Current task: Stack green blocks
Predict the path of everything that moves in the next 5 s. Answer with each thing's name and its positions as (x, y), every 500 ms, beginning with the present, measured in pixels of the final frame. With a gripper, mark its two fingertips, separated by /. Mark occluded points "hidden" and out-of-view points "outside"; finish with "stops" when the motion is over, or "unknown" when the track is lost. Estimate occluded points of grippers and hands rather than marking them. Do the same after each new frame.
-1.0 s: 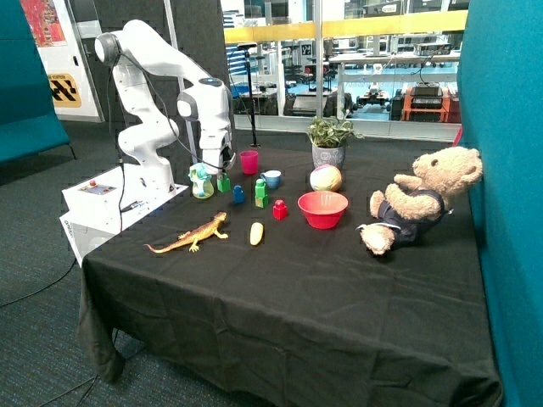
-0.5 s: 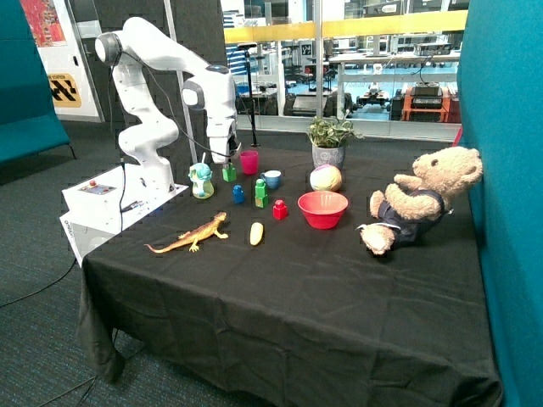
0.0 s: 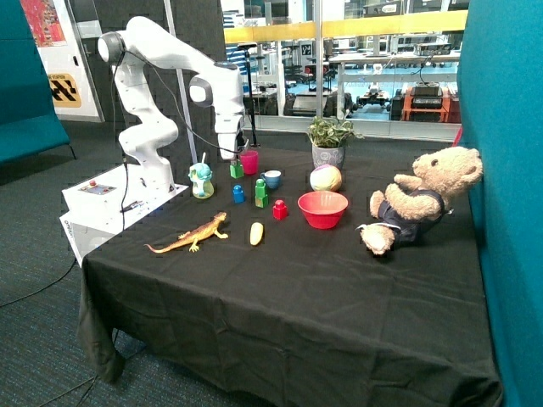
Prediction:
green toy block: (237, 170) (243, 170) (250, 169) (254, 169) (255, 170) (256, 171) (258, 172) (260, 173) (260, 174) stops
gripper: (235, 164)/(236, 162) (242, 165)/(243, 162) (249, 164)/(250, 161) (252, 164)/(253, 161) (253, 164)/(254, 162) (255, 166)/(255, 163) (257, 166)/(258, 163) (259, 168)/(259, 165) (259, 170)/(259, 167) stops

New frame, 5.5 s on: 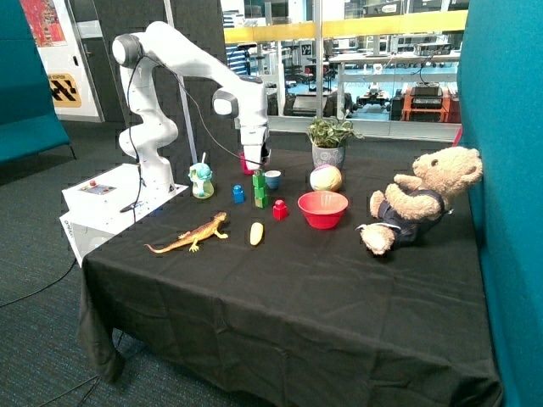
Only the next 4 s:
gripper: (258, 174)/(258, 171) (261, 174)/(262, 171) (261, 175)/(262, 172) (260, 178)/(261, 174) (260, 180)/(262, 171) (260, 176)/(262, 167) (257, 171)/(259, 162) (250, 166)/(254, 157) (240, 164)/(246, 155)

